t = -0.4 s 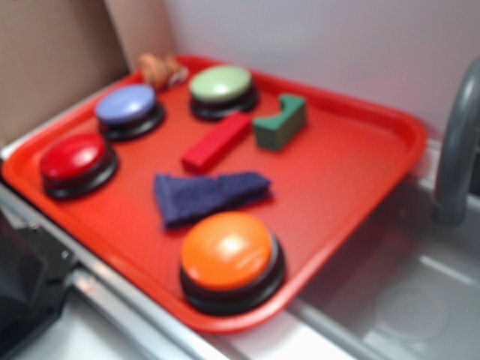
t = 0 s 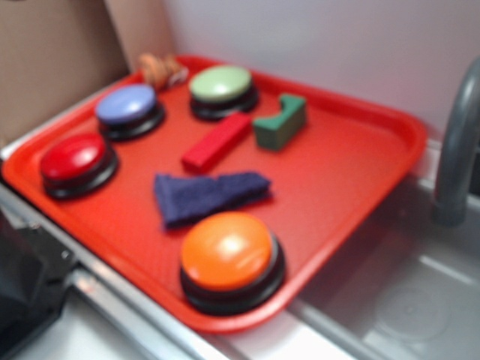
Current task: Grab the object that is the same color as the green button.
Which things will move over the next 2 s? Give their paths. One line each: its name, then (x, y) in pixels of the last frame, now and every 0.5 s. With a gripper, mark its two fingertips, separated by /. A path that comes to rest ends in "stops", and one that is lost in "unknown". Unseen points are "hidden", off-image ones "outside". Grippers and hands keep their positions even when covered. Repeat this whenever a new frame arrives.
black robot gripper: outside (67, 2)/(120, 12) (161, 39)/(219, 46) (223, 81)/(277, 97) (267, 111)/(310, 134)

